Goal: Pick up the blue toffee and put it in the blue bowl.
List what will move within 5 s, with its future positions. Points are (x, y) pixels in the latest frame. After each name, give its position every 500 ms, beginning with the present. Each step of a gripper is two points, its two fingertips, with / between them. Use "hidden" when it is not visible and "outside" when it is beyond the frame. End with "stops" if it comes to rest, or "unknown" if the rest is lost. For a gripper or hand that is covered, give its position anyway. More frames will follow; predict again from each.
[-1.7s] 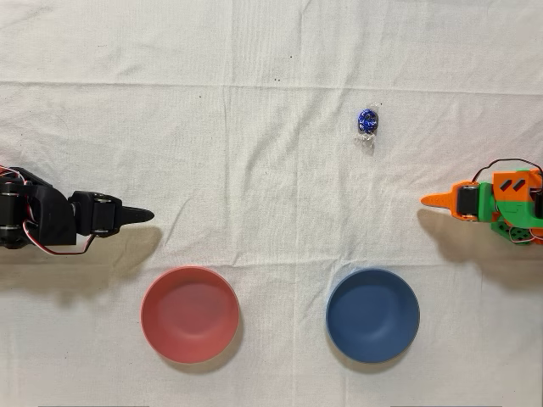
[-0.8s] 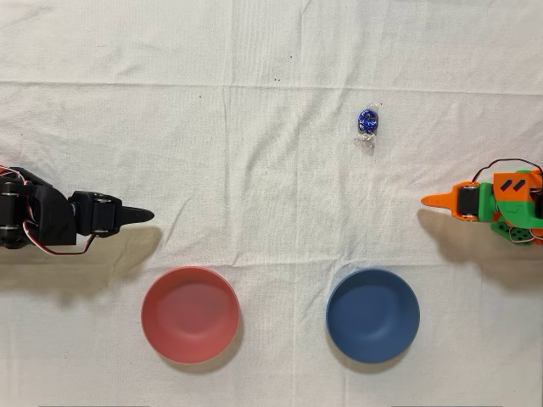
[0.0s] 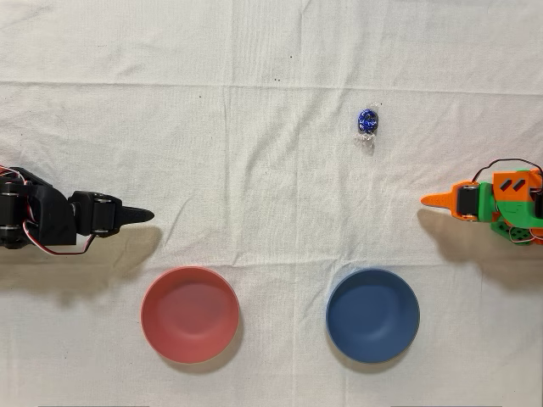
gripper: (421, 202)/(421, 202) (421, 207)/(420, 207) (423, 199)/(423, 199) (411, 172)/(411, 172) (403, 142)/(403, 142) (398, 123)/(398, 123) (391, 119)/(377, 107) (383, 119)/(362, 105) (375, 126)/(352, 114) (372, 129)/(351, 119) (369, 130)/(356, 124)

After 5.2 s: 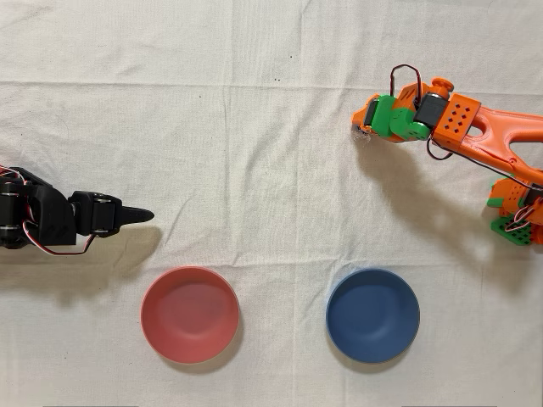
blue wrapped toffee: (364, 122) (369, 155) (380, 199) (400, 274) (384, 304) (369, 314) (344, 315) stops
gripper: (369, 130)/(356, 124) (372, 144)/(358, 141) (383, 207)/(369, 209) (407, 281)/(397, 289) (388, 307)/(377, 315) (377, 316)/(364, 325) (377, 314)/(351, 332) (389, 298)/(387, 300) (400, 232)/(400, 232) (412, 202)/(412, 202) (414, 202)/(414, 202)

